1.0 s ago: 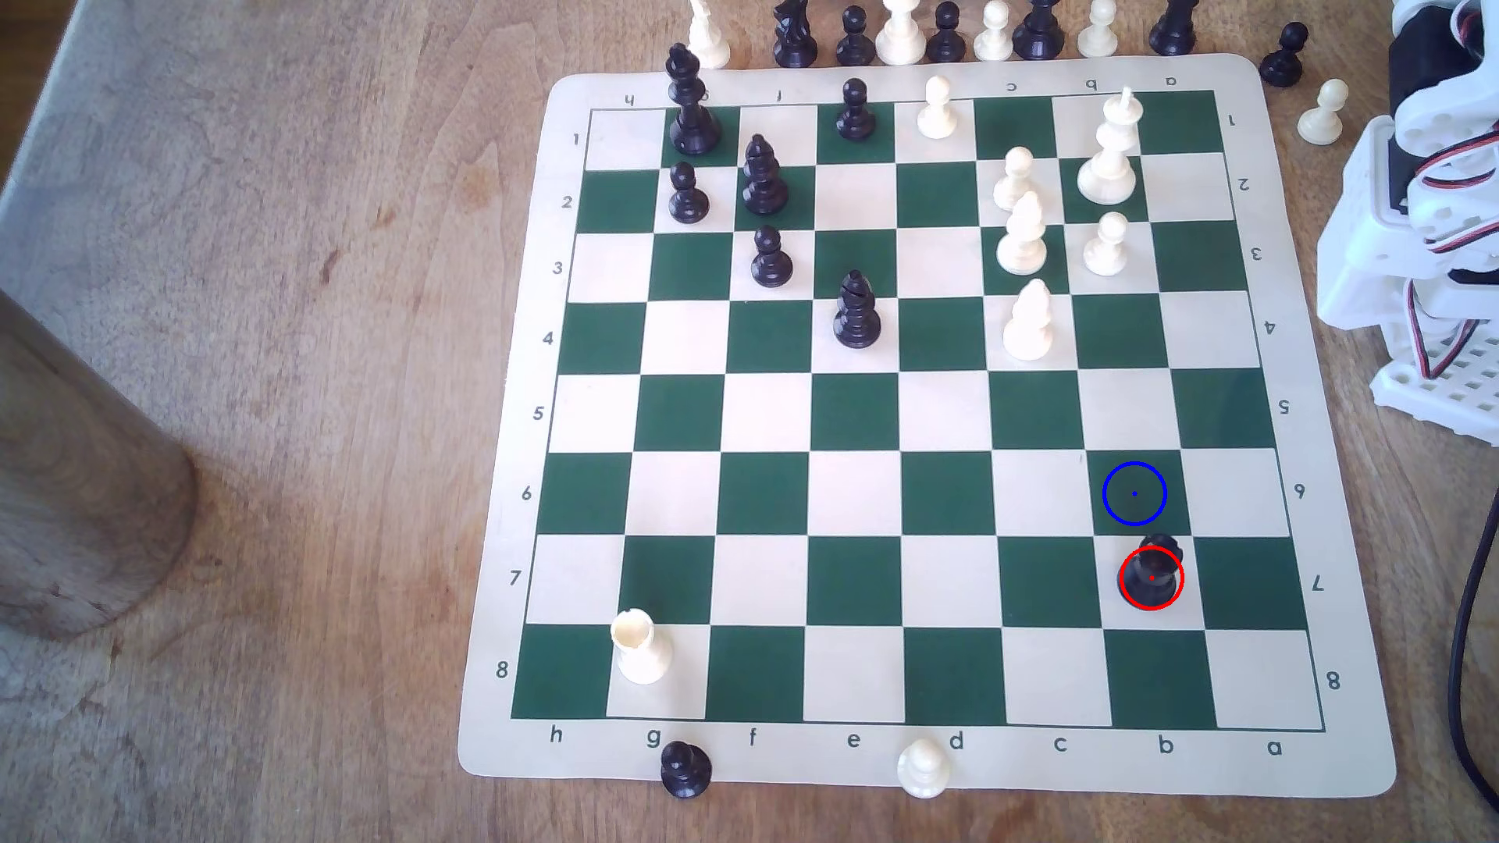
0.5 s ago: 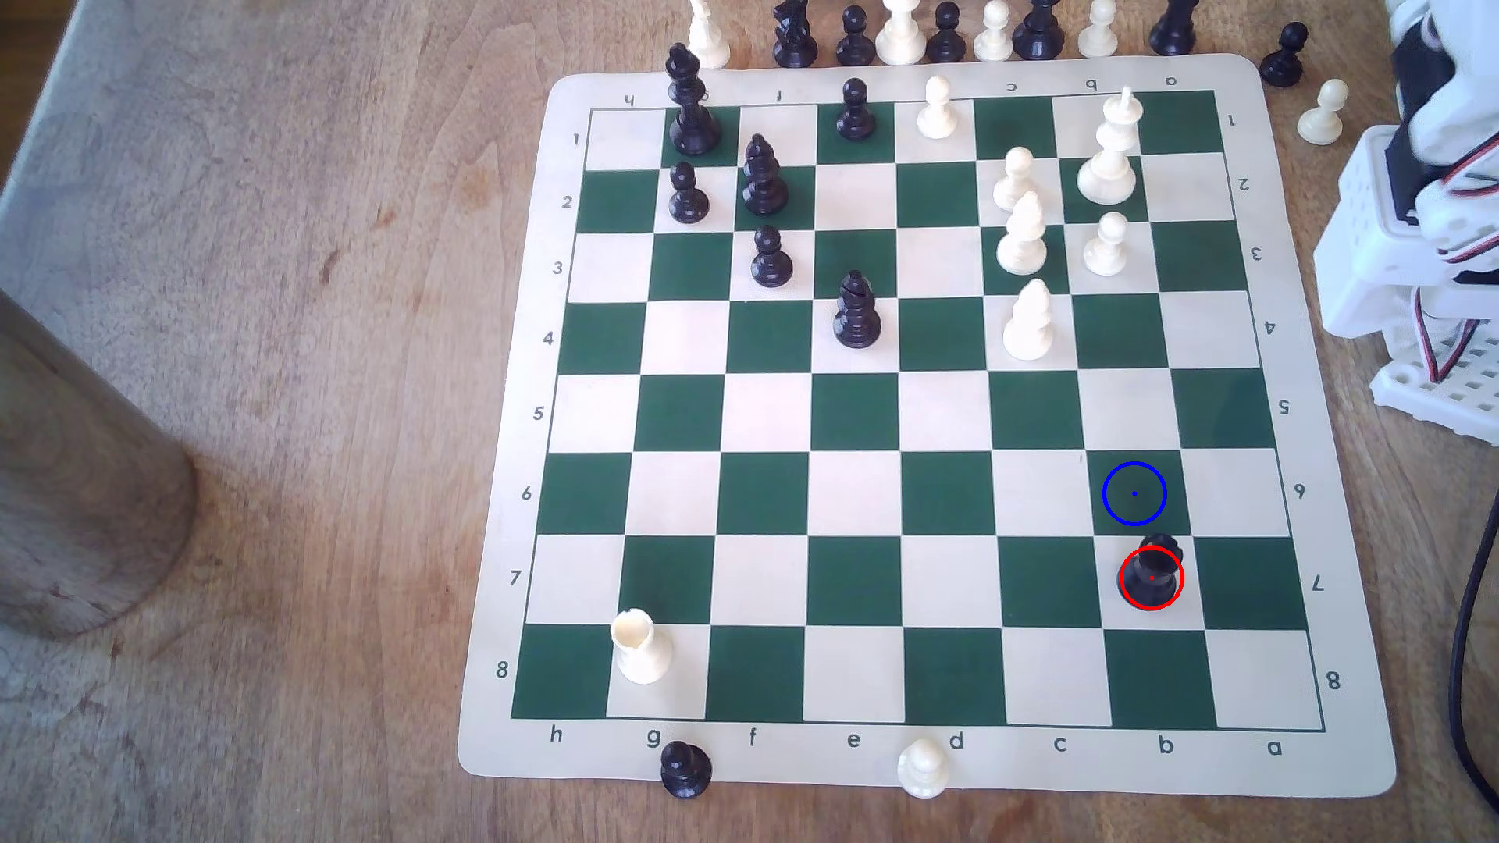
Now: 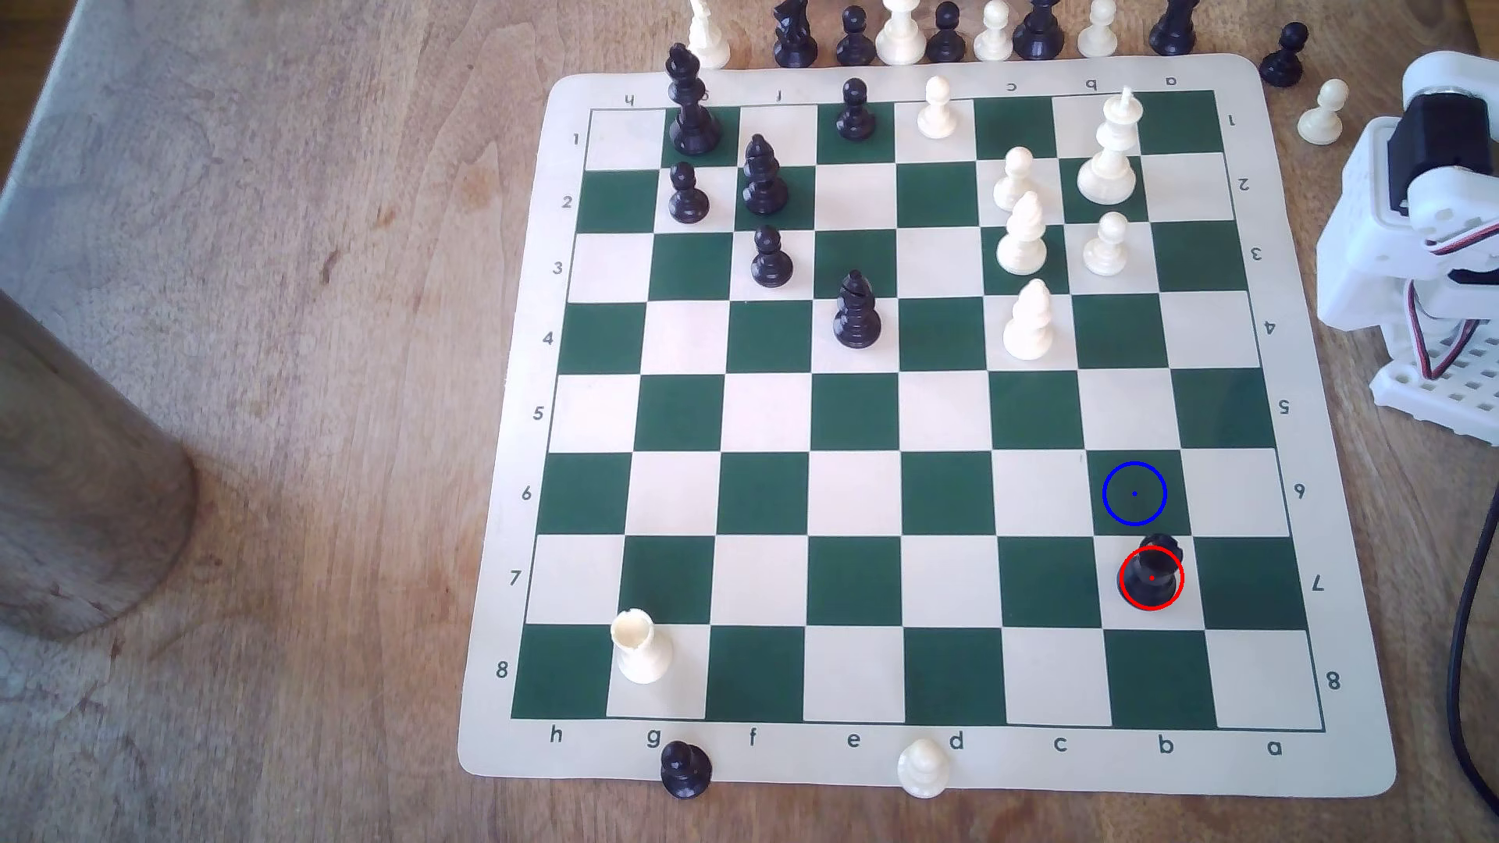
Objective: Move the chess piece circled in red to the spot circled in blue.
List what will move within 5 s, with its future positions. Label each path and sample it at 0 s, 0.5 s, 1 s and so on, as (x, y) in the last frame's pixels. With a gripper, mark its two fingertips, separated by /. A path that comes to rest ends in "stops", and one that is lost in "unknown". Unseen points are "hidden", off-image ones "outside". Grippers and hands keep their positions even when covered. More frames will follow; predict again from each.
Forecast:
black chess piece: (1152, 571) (1152, 571) (1152, 571) (1152, 571) (1152, 571) (1152, 571) (1151, 569) (1131, 533) (1136, 476) stops
gripper: outside (1108, 224)/(1127, 265) (1241, 372)/(1278, 411) (1238, 455)/(1277, 492) (1190, 529)/(1231, 570) (1144, 556)/(1179, 595) (1129, 566)/(1145, 585) (1119, 530)/(1134, 549) (1115, 440)/(1127, 459) (1112, 457)/(1123, 476) (1119, 461)/(1130, 480)

